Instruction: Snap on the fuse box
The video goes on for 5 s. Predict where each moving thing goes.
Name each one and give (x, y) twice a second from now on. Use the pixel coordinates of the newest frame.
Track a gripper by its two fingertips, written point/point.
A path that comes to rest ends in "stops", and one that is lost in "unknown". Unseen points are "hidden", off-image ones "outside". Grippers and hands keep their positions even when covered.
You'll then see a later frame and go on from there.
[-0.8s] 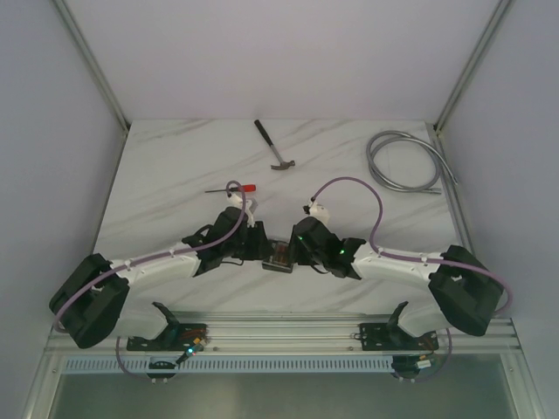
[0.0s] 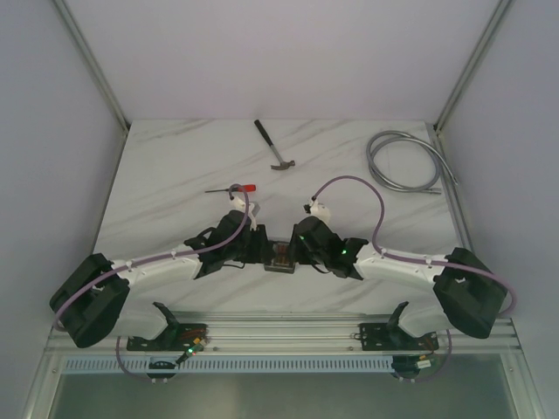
black fuse box with clear cover: (280, 257) (280, 257) (280, 258) (280, 258) (281, 257) (283, 255) (285, 254) (286, 254) (286, 253) (286, 252) (292, 255)
robot's left gripper: (265, 254)/(275, 255) (266, 255)/(276, 256) (263, 255)/(275, 255) (260, 254)/(278, 254) (264, 262)/(277, 261) (266, 264)/(274, 262) (269, 269)/(280, 267) (260, 238)/(274, 236) (267, 244)/(276, 243) (270, 245)/(275, 243) (273, 250)/(277, 249)
robot's right gripper: (286, 252)/(296, 253) (288, 255)/(297, 255) (288, 255)/(297, 256) (288, 254)/(299, 255) (288, 262)/(295, 262) (291, 261)/(296, 261) (295, 256)/(302, 257) (300, 240)/(307, 241) (295, 243)/(299, 243) (295, 241)/(298, 242) (296, 237)/(300, 237)

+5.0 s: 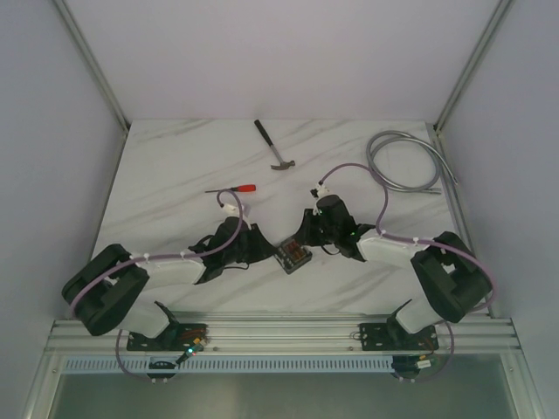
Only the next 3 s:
robot's left gripper: (272, 251)/(277, 250) (265, 250)/(272, 248) (272, 250)/(276, 248) (278, 252)/(281, 251) (253, 249)/(269, 244) (179, 218)/(204, 205) (150, 221)/(176, 209)
robot's right gripper: (296, 237)/(300, 237) (295, 243)/(302, 242) (295, 244)/(300, 243) (285, 232)/(289, 231) (295, 219)/(313, 214) (374, 210)/(403, 216) (381, 206)/(410, 211)

